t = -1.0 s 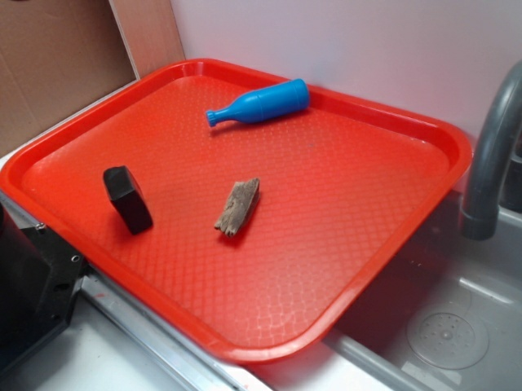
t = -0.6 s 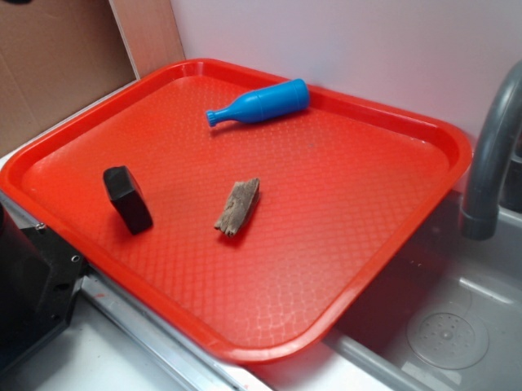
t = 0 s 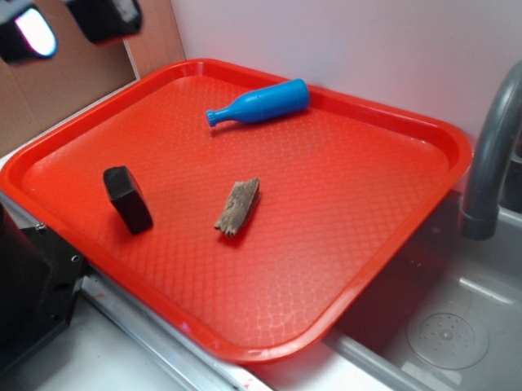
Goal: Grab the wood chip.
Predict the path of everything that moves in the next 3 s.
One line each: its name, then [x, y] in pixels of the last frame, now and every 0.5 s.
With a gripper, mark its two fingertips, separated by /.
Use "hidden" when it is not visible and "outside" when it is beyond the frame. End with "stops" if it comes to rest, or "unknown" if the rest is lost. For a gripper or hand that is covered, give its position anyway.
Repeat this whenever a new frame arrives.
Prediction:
brown wood chip: [238, 207] [238, 207] [238, 207] [238, 207] [239, 209] [214, 170] [191, 88]
robot's right gripper: [49, 56]/[116, 36] [139, 124]/[208, 110] [195, 179]/[261, 175] [216, 211]/[280, 214] [232, 217]/[275, 220] [216, 188]/[254, 193] [171, 64]/[207, 63]

